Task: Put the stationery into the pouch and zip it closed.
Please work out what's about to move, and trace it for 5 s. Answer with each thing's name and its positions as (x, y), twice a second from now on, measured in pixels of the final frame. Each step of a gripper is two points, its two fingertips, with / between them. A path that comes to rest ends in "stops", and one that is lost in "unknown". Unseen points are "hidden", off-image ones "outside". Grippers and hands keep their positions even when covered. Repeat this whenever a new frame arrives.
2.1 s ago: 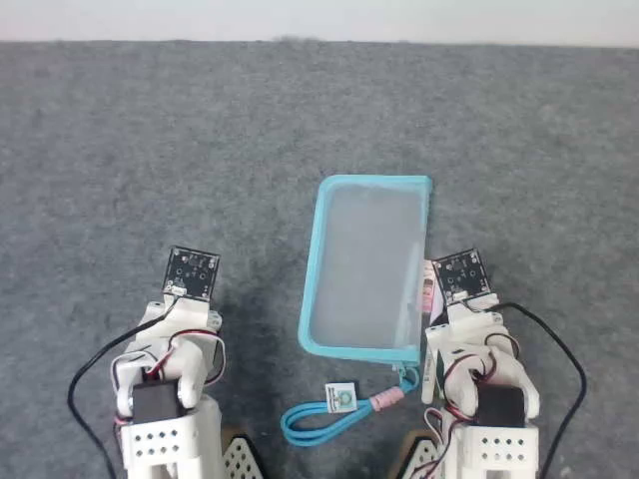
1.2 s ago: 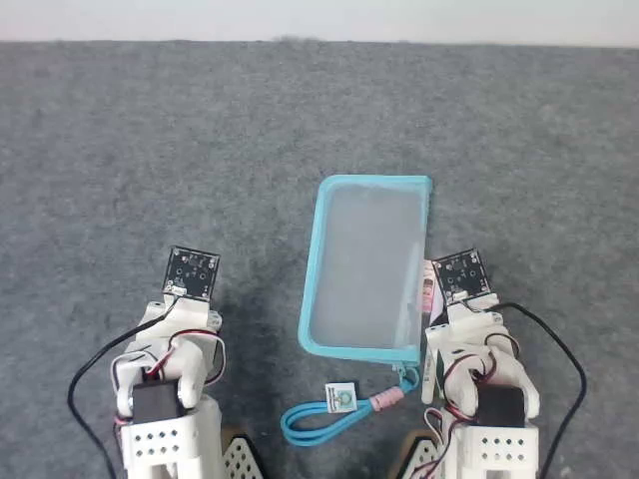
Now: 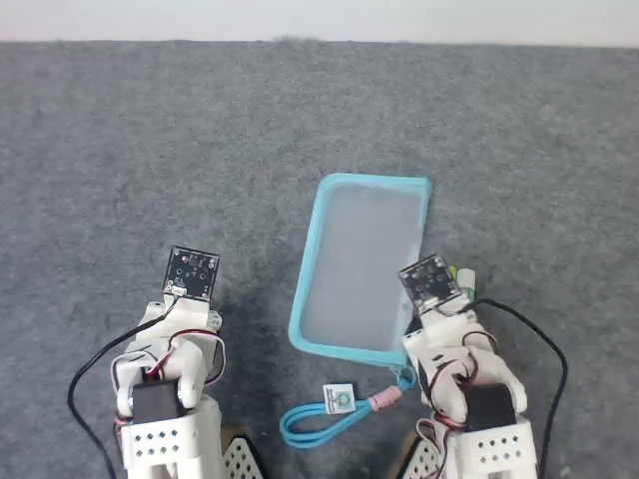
blue-edged mesh zipper pouch: (361, 268) (360, 268) (358, 268) (357, 267) (357, 269) (356, 270) (355, 268) (351, 230) (347, 205) (342, 204) (340, 204)
pink pencil lead case: hidden hidden hidden (427, 287) (427, 287) (427, 287) (427, 287) hidden hidden (437, 245) (437, 245)
right gripper: (425, 315)/(417, 318) (419, 304)/(410, 308) (412, 294)/(403, 298) (397, 302)/(386, 311) (393, 318)/(382, 327) (401, 321)/(390, 331) (395, 331)/(385, 341) (397, 298)/(386, 308) (405, 278)/(391, 288) (409, 288)/(390, 301) (411, 289)/(385, 303)

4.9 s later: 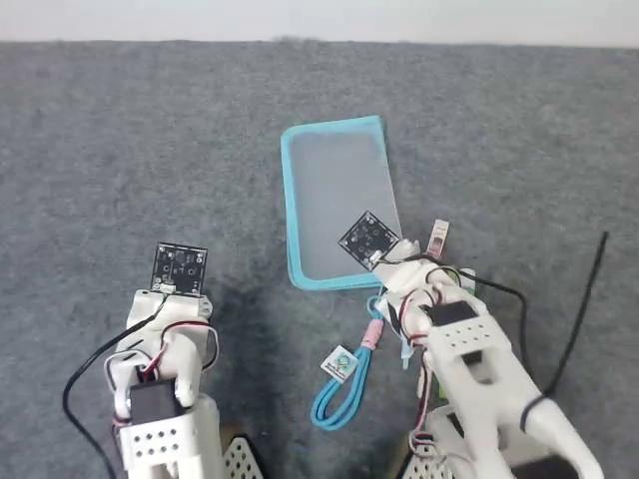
blue-edged mesh zipper pouch: (340, 204) (340, 204) (340, 203) (336, 201) (335, 201) (325, 198) (310, 193) (296, 188) stops
right gripper: (410, 293)/(384, 307) (409, 279)/(385, 291) (398, 280)/(374, 293) (389, 246)/(366, 256) (376, 246)/(354, 257) (370, 245)/(349, 257) (369, 245)/(348, 256) (367, 245)/(348, 256) (369, 251)/(351, 261) (371, 259)/(355, 267) (381, 258)/(370, 263)

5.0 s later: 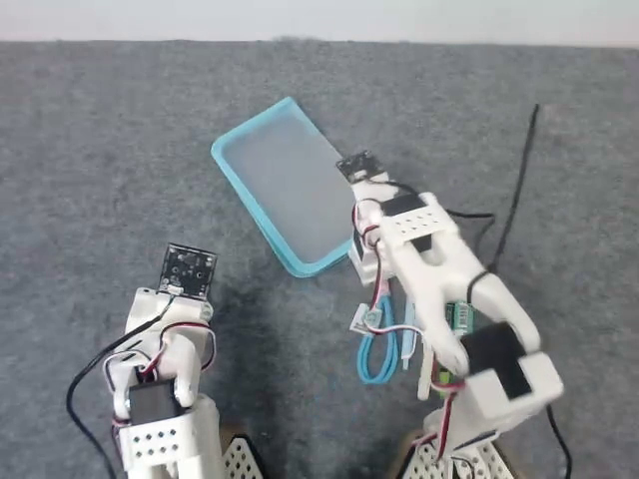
blue-edged mesh zipper pouch: (294, 188) (296, 198) (296, 198) (296, 198) (297, 194) (303, 194) (299, 192) (281, 180) (304, 180) (338, 193) (334, 197)
left gripper: (189, 307)/(196, 308) (190, 307)/(197, 308) (190, 307)/(197, 308) (190, 307)/(197, 308) (185, 306)/(192, 307) (182, 302)/(189, 303) (212, 269)/(226, 272) (262, 247)/(280, 251) (283, 237)/(303, 242) (246, 241)/(273, 245) (230, 227)/(262, 222)
right gripper: (381, 258)/(370, 263) (385, 265)/(377, 269) (386, 270)/(379, 274) (387, 275)/(381, 278) (394, 256)/(388, 259) (404, 238)/(398, 241) (393, 241)/(387, 245) (363, 239)/(357, 243) (335, 263)/(329, 269) (351, 279)/(345, 285) (336, 251)/(331, 256)

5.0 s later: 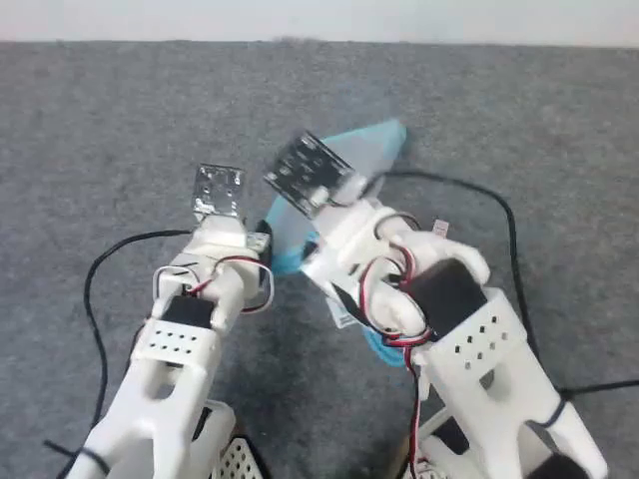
blue-edged mesh zipper pouch: (334, 198) (325, 191) (341, 204) (362, 221) (372, 228) (371, 225) (369, 214) (360, 194) (339, 195) (310, 164) (328, 184)
left gripper: (231, 227)/(263, 222) (228, 229)/(259, 229) (208, 227)/(241, 225) (205, 223)/(239, 221) (204, 222)/(238, 219) (204, 222)/(238, 219) (204, 221)/(237, 218) (208, 218)/(242, 214) (223, 213)/(257, 210) (266, 239)/(298, 245) (231, 237)/(264, 239)
right gripper: (337, 249)/(332, 254) (322, 269)/(317, 275) (343, 291)/(338, 296) (377, 295)/(372, 299) (391, 311)/(385, 315) (389, 322)/(383, 326) (396, 301)/(390, 305) (399, 258)/(393, 262) (360, 261)/(354, 266) (320, 238)/(315, 244) (331, 283)/(327, 289)

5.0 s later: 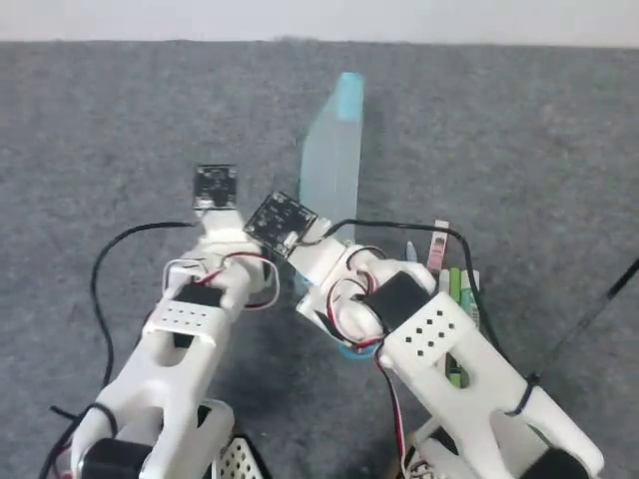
blue-edged mesh zipper pouch: (329, 186) (314, 186) (308, 201) (312, 212) (304, 203) (301, 192) stops
left gripper: (229, 237)/(262, 238) (234, 236)/(268, 238) (224, 229)/(258, 228) (174, 219)/(208, 215) (183, 235)/(225, 240) (230, 261)/(289, 268) (248, 271)/(310, 281) (243, 263)/(304, 268) stops
right gripper: (332, 286)/(327, 292) (310, 268)/(306, 274) (304, 283)/(299, 289) (337, 317)/(333, 323) (351, 283)/(345, 288) (347, 257)/(341, 262) (346, 256)/(340, 261) (342, 263)/(336, 268) (343, 263)/(337, 268) (344, 264)/(338, 269) (343, 273)/(337, 278)

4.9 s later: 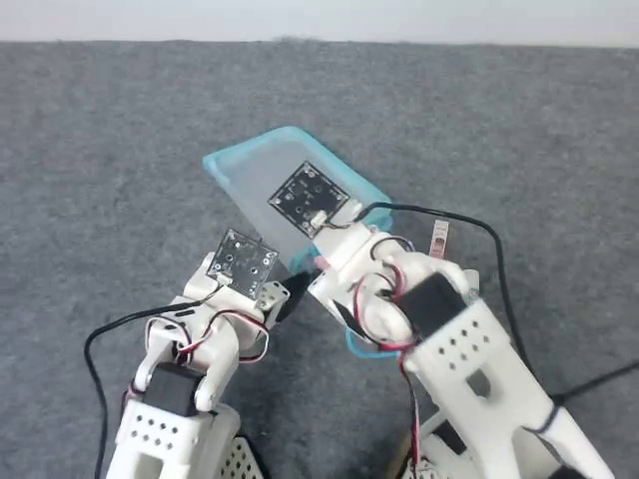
blue-edged mesh zipper pouch: (297, 195) (295, 177) (296, 179) (297, 187) (298, 194) (295, 194) (311, 197) (329, 200) (318, 191) (308, 188) (306, 192)
left gripper: (250, 262)/(313, 268) (231, 257)/(294, 255) (234, 259)/(297, 258) (241, 262)/(304, 264) (249, 265)/(312, 271) (240, 261)/(303, 263) (227, 256)/(290, 252) (231, 259)/(293, 257) (245, 262)/(310, 266) (240, 257)/(305, 256) (234, 254)/(299, 251)
right gripper: (340, 268)/(334, 273) (353, 292)/(347, 297) (353, 289)/(347, 294) (349, 279)/(343, 284) (346, 269)/(340, 274) (348, 282)/(342, 287) (366, 288)/(360, 293) (377, 273)/(371, 277) (351, 260)/(345, 265) (343, 271)/(337, 276) (344, 282)/(338, 287)

